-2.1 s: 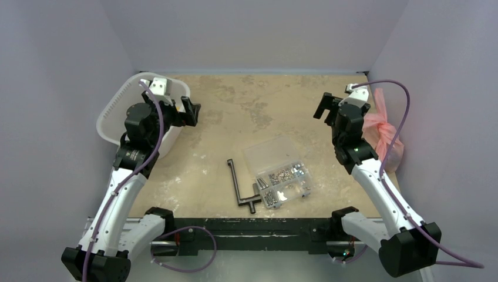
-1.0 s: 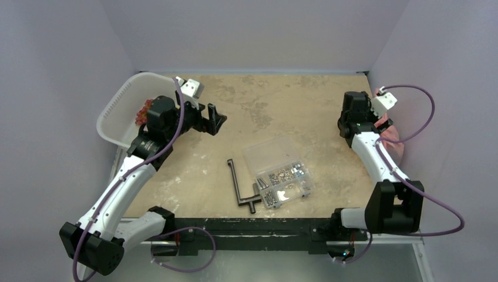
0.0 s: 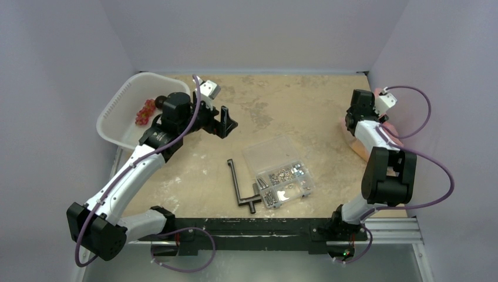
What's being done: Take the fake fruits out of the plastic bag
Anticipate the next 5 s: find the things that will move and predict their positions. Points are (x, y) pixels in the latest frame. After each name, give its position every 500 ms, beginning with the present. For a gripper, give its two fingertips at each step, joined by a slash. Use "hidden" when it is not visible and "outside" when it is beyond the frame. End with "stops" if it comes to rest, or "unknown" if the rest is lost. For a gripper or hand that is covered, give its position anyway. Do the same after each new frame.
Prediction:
pink plastic bag: (371, 135) (358, 128) (327, 121) (312, 119) (308, 120) (309, 122) (309, 122) (309, 123) (307, 124) (305, 121) (301, 122)
yellow oblong fruit: (360, 146) (352, 143) (322, 135) (310, 133) (307, 132) (307, 132) (307, 134) (308, 136) (308, 138) (302, 136) (298, 137)
robot's left gripper: (220, 113)/(237, 124) (224, 116)/(240, 127) (234, 119)/(249, 130) (254, 105)/(270, 110) (287, 95)/(306, 103) (298, 97)/(312, 102) (308, 107)/(308, 107) (313, 107)/(313, 107) (313, 110)/(313, 110) (283, 104)/(283, 104) (278, 108)/(278, 108)
robot's right gripper: (360, 112)/(369, 124) (350, 112)/(351, 113) (318, 110)/(319, 110) (289, 107)/(297, 109) (330, 95)/(345, 103) (324, 104)/(333, 112) (322, 106)/(327, 110) (315, 109)/(322, 113) (319, 110)/(320, 111) (333, 110)/(333, 110) (332, 112)/(332, 112)

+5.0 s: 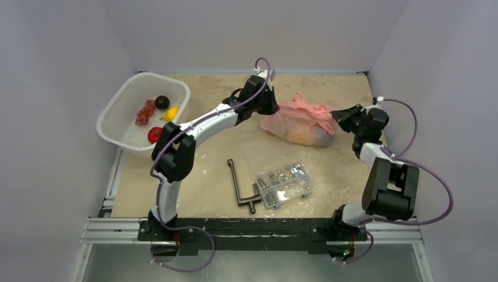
pink plastic bag: (301, 122) (300, 124) (300, 124) (298, 125) (296, 124) (296, 123) (298, 122) (303, 116) (297, 115) stops
yellow oblong fruit: (298, 137) (298, 137) (298, 137) (298, 137) (298, 137) (298, 137) (299, 138) (294, 135) (289, 133) stops
robot's left gripper: (278, 108)/(278, 108) (276, 102)/(296, 109) (281, 104)/(298, 114) (288, 109)/(292, 112) (278, 105)/(296, 115) (287, 93)/(301, 101) (294, 110)/(296, 111) (283, 96)/(283, 96) (278, 99)/(288, 99) (272, 93)/(293, 103) (274, 86)/(293, 99)
robot's right gripper: (332, 112)/(332, 112) (326, 106)/(335, 113) (321, 105)/(338, 115) (311, 109)/(324, 116) (317, 111)/(317, 111) (314, 110)/(314, 110) (316, 109)/(316, 109) (343, 115)/(343, 115) (340, 115)/(350, 124) (320, 111)/(337, 120) (306, 114)/(322, 122)

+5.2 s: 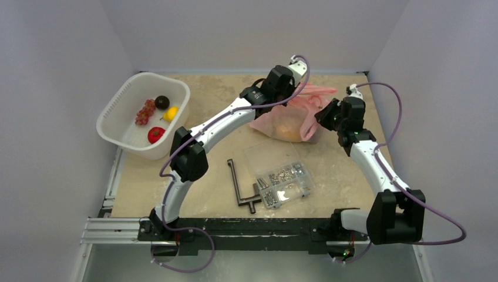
pink plastic bag: (293, 115) (299, 95) (296, 94) (294, 103) (294, 106) (294, 108) (293, 110) (292, 112) (291, 116) (290, 123) (291, 124)
yellow banana: hidden hidden hidden hidden hidden hidden hidden hidden (296, 111) hidden (291, 123)
yellow oblong fruit: (288, 132) (290, 117) hidden hidden hidden hidden hidden hidden hidden hidden hidden
robot's left gripper: (286, 91)/(289, 93) (291, 47)/(291, 47) (268, 71)/(269, 71) (247, 93)/(261, 89) (275, 119)/(286, 108) (280, 117)/(286, 105) (286, 113)/(286, 113) (282, 125)/(282, 125) (282, 125)/(282, 125) (273, 133)/(273, 133) (278, 127)/(278, 127)
robot's right gripper: (316, 114)/(317, 115) (334, 93)/(334, 93) (316, 108)/(316, 108) (309, 113)/(309, 113) (308, 118)/(308, 118) (309, 119)/(309, 119) (309, 125)/(313, 126) (310, 110)/(328, 113) (299, 110)/(319, 113) (319, 135)/(319, 135) (311, 111)/(332, 114)

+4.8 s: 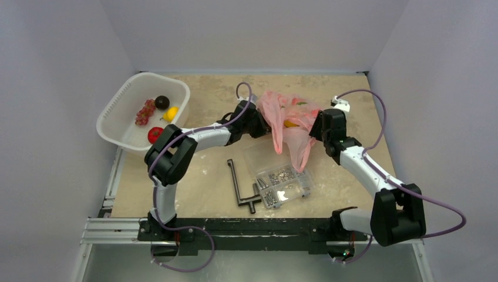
pink plastic bag: (289, 124) (293, 124) (292, 125) (290, 115) (289, 104) (288, 101) (287, 103) (286, 107) (284, 114) stops
yellow banana: (290, 124) (291, 122) hidden hidden hidden hidden hidden hidden (293, 114) stops
robot's left gripper: (273, 131)/(273, 131) (279, 126)/(279, 126) (278, 124)/(278, 124) (280, 124)/(280, 124) (276, 132)/(276, 132) (272, 135)/(274, 134) (273, 130)/(283, 128) (261, 130)/(272, 131) (267, 111)/(282, 113) (258, 112)/(281, 111) (262, 109)/(284, 107)
robot's right gripper: (315, 128)/(323, 130) (306, 102)/(327, 100) (286, 120)/(302, 110) (285, 108)/(295, 104) (291, 80)/(291, 80) (293, 61)/(296, 61) (294, 79)/(317, 82) (290, 101)/(305, 105) (304, 120)/(304, 120) stops

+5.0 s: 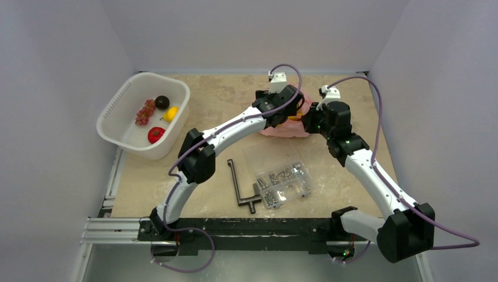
pink plastic bag: (286, 113) (276, 105) (275, 106) (276, 105) (280, 111) (284, 118) (285, 118) (282, 118) (283, 118) (285, 117) (287, 117)
yellow banana: (293, 116) (281, 104) (279, 106) (278, 107) (280, 113) (282, 119) (282, 119) hidden hidden hidden hidden
robot's left gripper: (264, 108)/(286, 106) (246, 88)/(246, 88) (243, 81)/(243, 81) (247, 109)/(260, 108) (262, 120)/(277, 120) (266, 117)/(280, 118) (276, 120)/(286, 120) (282, 116)/(291, 115) (288, 109)/(301, 106) (296, 118)/(308, 115) (300, 117)/(306, 116)
robot's right gripper: (302, 118)/(302, 118) (306, 117)/(306, 117) (306, 91)/(306, 91) (301, 115)/(320, 115) (294, 112)/(311, 122) (300, 126)/(302, 127) stops

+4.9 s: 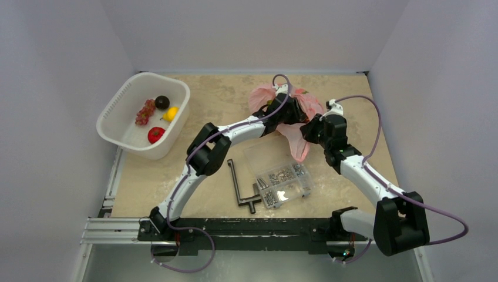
dark red apple: (300, 118) (296, 121) (268, 116) (240, 111) (211, 109) (155, 113) (150, 118) (152, 117) (155, 117) hidden (156, 117)
robot's left gripper: (301, 117)/(306, 116) (297, 112)/(303, 111) (289, 106)/(295, 106) (265, 111)/(271, 111) (201, 106)/(209, 104) (147, 106)/(154, 103) (144, 112)/(150, 109) (148, 117)/(158, 112) (146, 118)/(164, 106) (237, 123)/(249, 116) (291, 132)/(296, 129)
robot's right gripper: (301, 127)/(301, 127) (304, 136)/(304, 136) (307, 136)/(307, 136) (307, 139)/(307, 139) (306, 142)/(306, 142) (308, 138)/(308, 138) (309, 134)/(309, 134) (309, 134)/(309, 134) (308, 133)/(308, 133) (308, 132)/(308, 132) (308, 141)/(308, 141)

